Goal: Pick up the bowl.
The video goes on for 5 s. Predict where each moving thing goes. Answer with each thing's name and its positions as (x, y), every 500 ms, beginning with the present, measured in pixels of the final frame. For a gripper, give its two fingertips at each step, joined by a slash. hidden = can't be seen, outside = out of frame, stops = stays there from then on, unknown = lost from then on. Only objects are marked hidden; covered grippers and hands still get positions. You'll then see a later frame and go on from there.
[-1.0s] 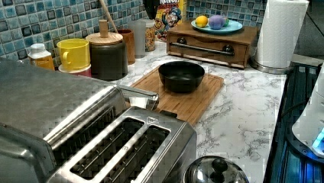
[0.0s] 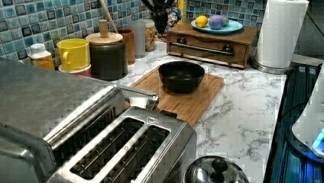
black bowl: (182, 77) (182, 77) (182, 77) (182, 77) (182, 77) (182, 77) (182, 77) (180, 76) (177, 70) (178, 61) (152, 43)
robot gripper: (160, 34)/(163, 34) (187, 49)/(192, 48) (194, 49)/(207, 49) (192, 49)/(203, 48) (190, 58)/(200, 57) (190, 65)/(201, 64) (192, 70)/(203, 69) (196, 68)/(199, 67) (195, 62)/(198, 61) (196, 51)/(199, 50) (171, 35)/(174, 34)

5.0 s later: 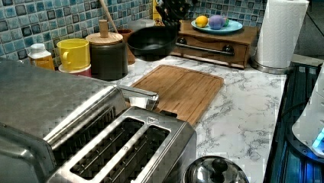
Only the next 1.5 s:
black bowl: (152, 43) (148, 42) (144, 40) (139, 38)
robot gripper: (171, 35)/(174, 34) (167, 32)/(170, 31) (162, 30)/(165, 28) (158, 27)/(161, 26)

